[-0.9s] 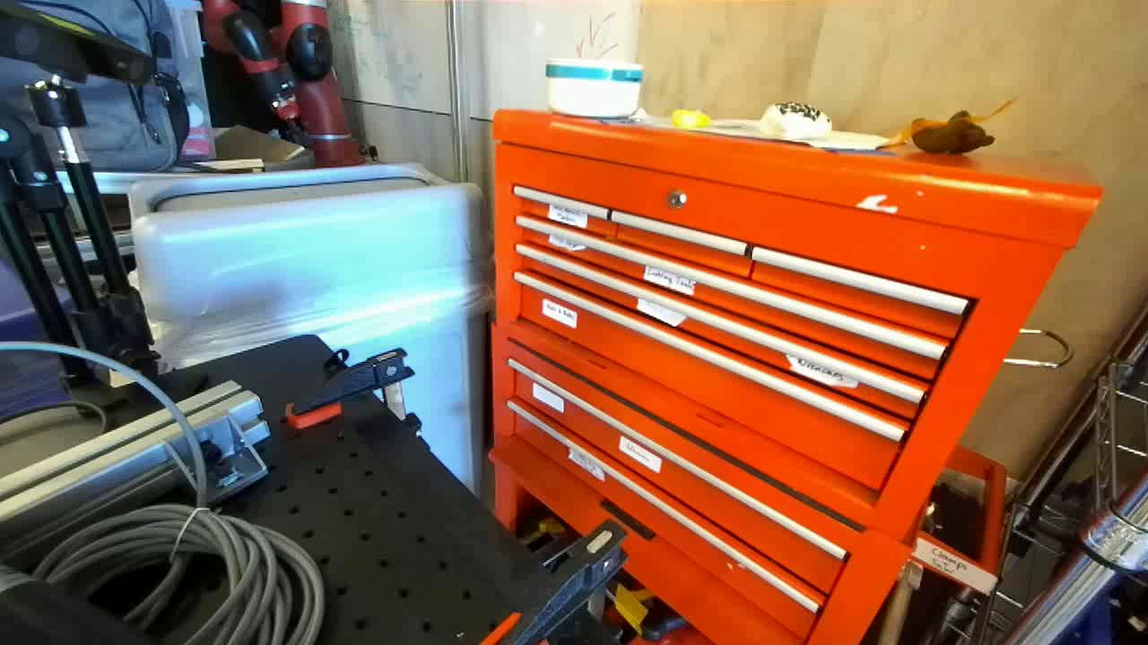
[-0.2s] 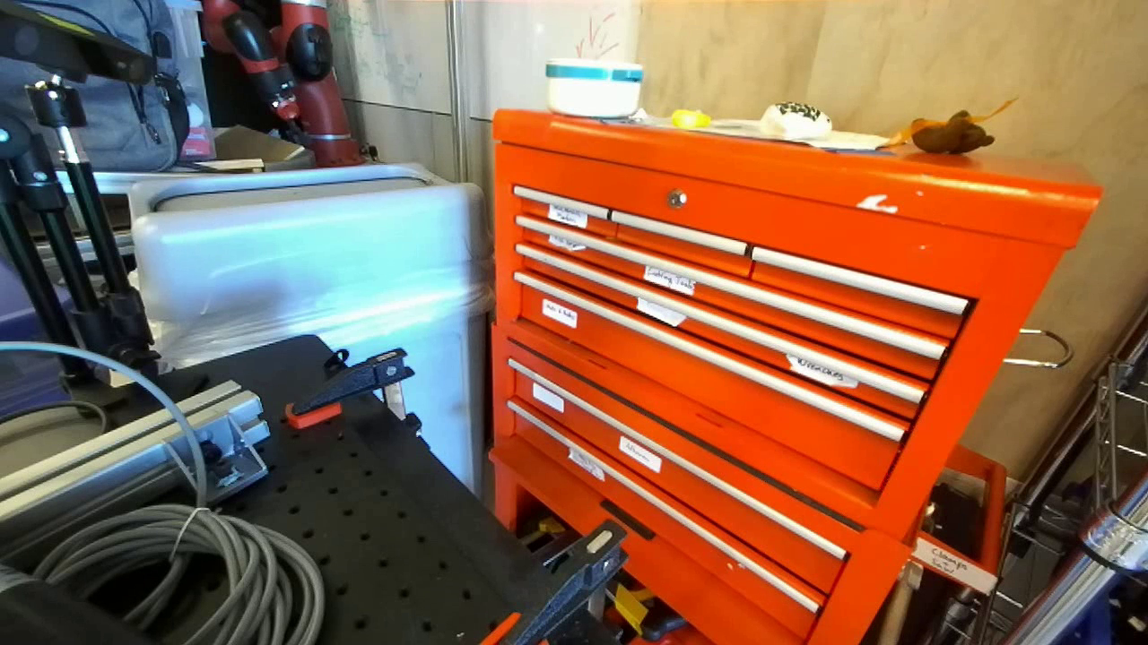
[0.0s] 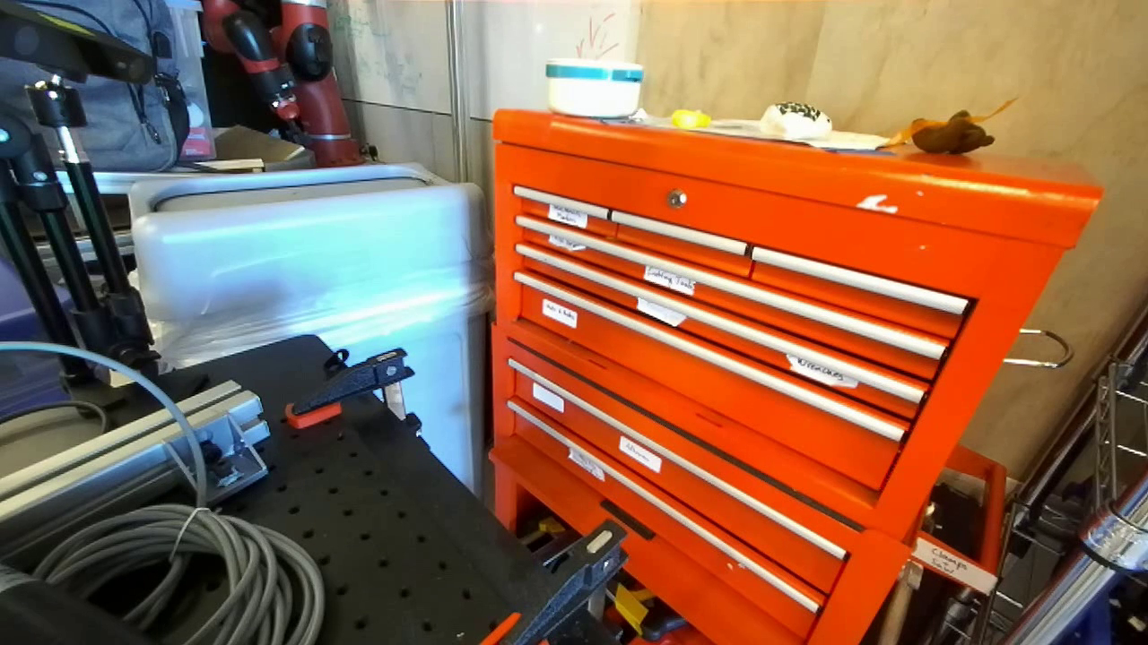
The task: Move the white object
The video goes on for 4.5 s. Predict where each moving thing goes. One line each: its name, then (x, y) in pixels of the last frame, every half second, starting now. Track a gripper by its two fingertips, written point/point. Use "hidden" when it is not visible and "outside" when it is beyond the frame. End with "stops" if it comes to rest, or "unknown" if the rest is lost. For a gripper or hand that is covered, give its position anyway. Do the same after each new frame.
white plush toy: (795, 122) (795, 122) (795, 122) (795, 122) (795, 122) (795, 122) (797, 117) (777, 95) (776, 101) (775, 107)
gripper: outside outside (835, 12)/(771, 26) (840, 94)/(795, 93) (828, 120)/(792, 116) (811, 158)/(786, 155) (800, 157)/(795, 157) (772, 131)/(772, 131) (777, 151)/(777, 151) (771, 149)/(778, 140)

